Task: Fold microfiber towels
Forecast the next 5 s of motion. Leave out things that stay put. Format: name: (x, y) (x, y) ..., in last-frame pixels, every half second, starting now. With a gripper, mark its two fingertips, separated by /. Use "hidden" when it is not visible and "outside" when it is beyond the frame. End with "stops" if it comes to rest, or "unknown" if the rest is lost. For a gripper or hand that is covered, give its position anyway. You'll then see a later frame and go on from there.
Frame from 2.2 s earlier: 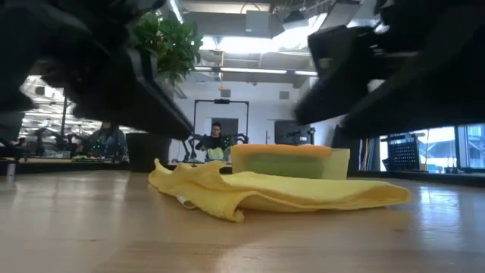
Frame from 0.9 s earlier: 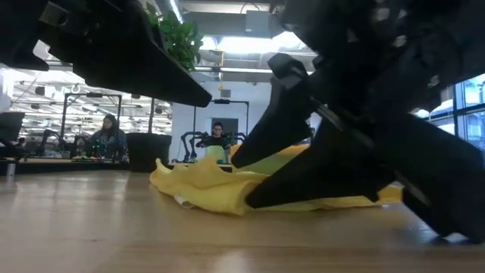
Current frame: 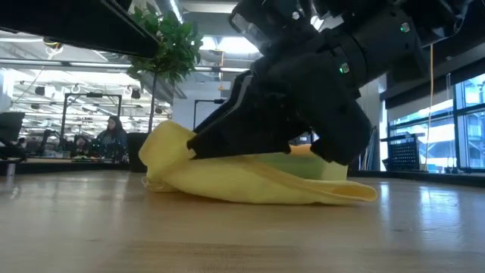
yellow microfiber towel: (241, 174) (236, 171) (231, 169) (230, 168) (229, 168) stops
robot's left gripper: (157, 46)/(144, 41) (146, 78)/(129, 78) (149, 122)/(131, 135) (163, 158)/(152, 176) (181, 139)/(180, 154) (168, 118)/(166, 133) (181, 151)/(186, 167) (159, 119)/(163, 135) (172, 137)/(176, 154) (164, 124)/(170, 140) (169, 148)/(170, 160)
robot's right gripper: (188, 143)/(190, 134) (179, 129)/(179, 127) (177, 128)/(177, 128) (173, 120)/(173, 120) (173, 121)/(173, 121) (174, 123)/(174, 123) (174, 123)/(174, 123) (175, 126)/(176, 126) stops

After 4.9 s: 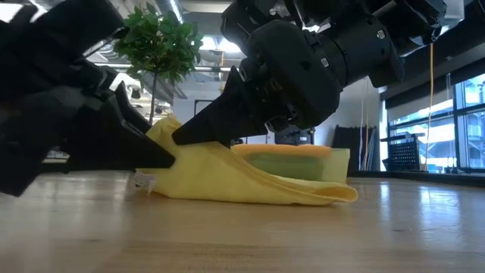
yellow microfiber towel: (227, 171) (227, 172) (226, 173) (226, 174) (226, 175) (226, 176) (225, 175) (223, 174) (224, 163) (205, 137) (189, 135)
robot's left gripper: (172, 146)/(175, 161) (166, 140)/(166, 141) (163, 148)/(163, 148) (163, 149)/(163, 149) (163, 155)/(163, 155) (163, 155)/(163, 155) (163, 155)/(163, 155) (164, 154)/(164, 154) (94, 167)/(94, 167) (96, 69)/(96, 69) (76, 93)/(76, 93)
robot's right gripper: (177, 130)/(178, 130) (177, 129)/(177, 129) (215, 139)/(212, 137) (364, 185)/(338, 166) (360, 198)/(329, 170) (352, 194)/(313, 157) (342, 184)/(321, 164) (329, 174)/(323, 168) (378, 144)/(377, 143) (353, 105)/(352, 105) (300, 73)/(300, 73)

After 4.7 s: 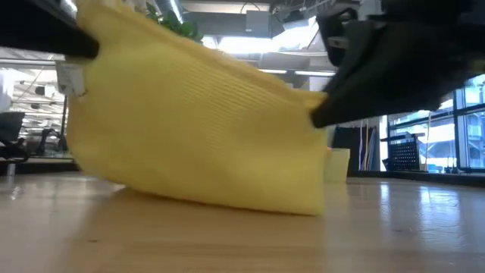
yellow microfiber towel: (193, 125) (187, 141) (193, 151) (193, 165) (205, 170) (205, 170) (202, 177) stops
robot's left gripper: (98, 45)/(98, 45) (81, 98)/(81, 98) (100, 132)/(100, 132) (133, 148)/(133, 148) (148, 164)/(148, 164) (146, 168)/(146, 168) (146, 167)/(147, 167) (147, 119)/(150, 117) (156, 131)/(160, 130) (157, 173)/(162, 175) (169, 120)/(173, 122)
robot's right gripper: (320, 106)/(320, 106) (297, 83)/(297, 83) (295, 85)/(295, 85) (265, 125)/(265, 125) (268, 144)/(268, 144) (266, 144)/(267, 144) (265, 144)/(268, 143) (263, 116)/(264, 117) (256, 125)/(256, 127) (253, 182)/(253, 182) (248, 167)/(249, 167)

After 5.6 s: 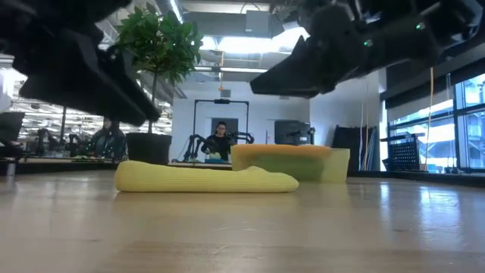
yellow microfiber towel: (205, 178) (205, 178) (205, 178) (201, 179) (198, 179) (198, 179) (192, 181) (188, 182) (187, 182) (186, 181) (196, 178)
robot's left gripper: (159, 115)/(146, 118) (160, 166)/(138, 187) (160, 174)/(142, 200) (150, 180)/(134, 200) (149, 161)/(132, 178) (140, 157)/(126, 173) (132, 176)/(116, 192) (133, 175)/(109, 190) (124, 184)/(97, 202) (132, 178)/(107, 202) (124, 188)/(117, 195)
robot's right gripper: (250, 82)/(251, 85) (257, 85)/(258, 88) (295, 135)/(283, 130) (303, 190)/(282, 158) (295, 185)/(275, 156) (292, 184)/(273, 157) (280, 197)/(265, 170) (278, 196)/(264, 170) (277, 195)/(264, 170) (275, 191)/(261, 169) (271, 187)/(266, 178)

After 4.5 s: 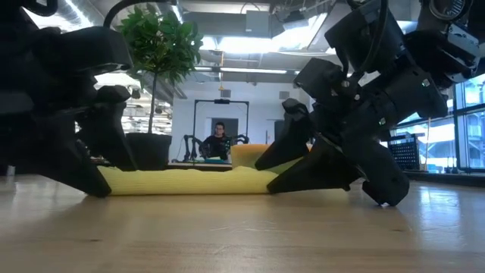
yellow microfiber towel: (186, 181) (196, 178) (221, 155) (248, 113) (273, 94) (279, 120) (279, 126) (284, 134) (284, 138) stops
robot's left gripper: (132, 178)/(107, 202) (124, 188)/(117, 195) (168, 133)/(168, 133) (217, 69)/(217, 69) (244, 64)/(244, 64) (250, 93)/(250, 93) (250, 105)/(250, 105) (259, 120)/(259, 120) (245, 135)/(244, 137) (248, 95)/(249, 94) (255, 115)/(260, 114)
robot's right gripper: (275, 191)/(261, 169) (271, 187)/(266, 178) (271, 128)/(271, 128) (296, 57)/(296, 57) (308, 53)/(309, 53) (312, 85)/(312, 85) (312, 102)/(312, 102) (316, 117)/(315, 117) (322, 121)/(320, 121) (306, 91)/(304, 94) (293, 110)/(293, 110)

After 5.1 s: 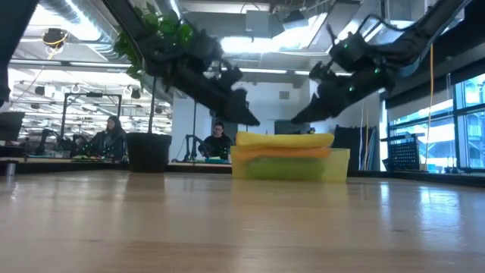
robot's left gripper: (254, 119)/(259, 119) (246, 139)/(251, 141) (244, 141)/(250, 142) (245, 140)/(250, 142) (256, 88)/(260, 86) outside (140, 13)/(136, 6) (129, 54)/(126, 50) (127, 56)/(123, 53) (128, 55)/(124, 51) (121, 61)/(116, 58)
robot's right gripper: (291, 115)/(291, 116) (292, 147)/(293, 147) (292, 147)/(293, 147) (293, 145)/(294, 146) (296, 89)/(296, 92) outside (389, 26)/(386, 29) (371, 74)/(369, 75) (372, 74)/(372, 74) (369, 78)/(368, 78) (371, 73)/(371, 73)

